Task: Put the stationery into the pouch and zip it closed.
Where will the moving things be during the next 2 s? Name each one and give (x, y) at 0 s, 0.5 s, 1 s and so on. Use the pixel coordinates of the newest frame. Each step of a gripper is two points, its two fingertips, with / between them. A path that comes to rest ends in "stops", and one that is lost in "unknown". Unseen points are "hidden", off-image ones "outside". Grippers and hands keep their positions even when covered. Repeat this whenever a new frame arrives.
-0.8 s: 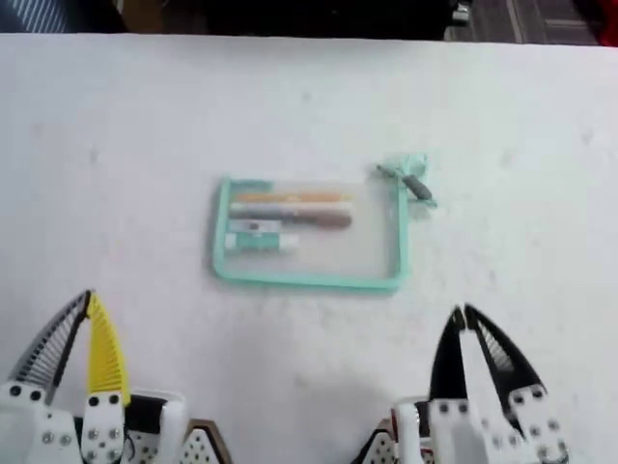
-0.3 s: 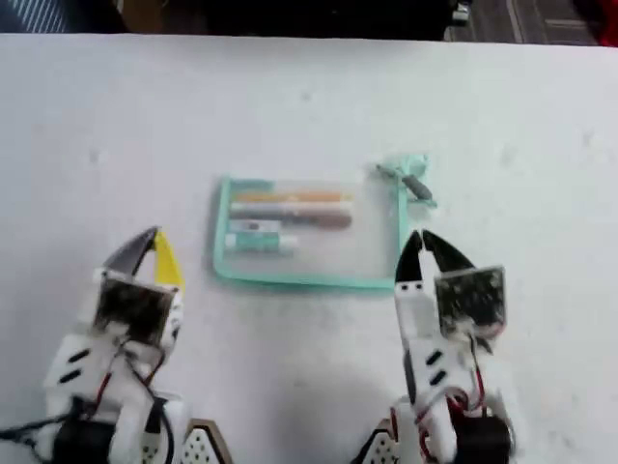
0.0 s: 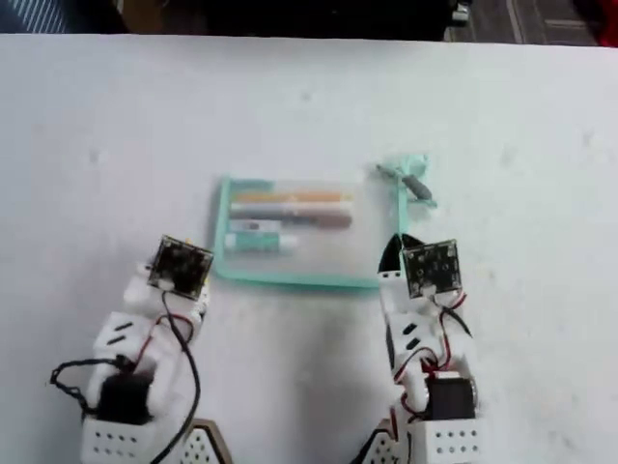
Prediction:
left gripper: (183, 241)/(188, 242) (179, 284)/(183, 286) (173, 311)/(178, 313) (171, 322)/(176, 324) (171, 322)/(176, 324)
right gripper: (397, 234)/(404, 233) (390, 276)/(398, 276) (389, 308)/(397, 307) (389, 320)/(397, 319) (389, 320)/(397, 319)

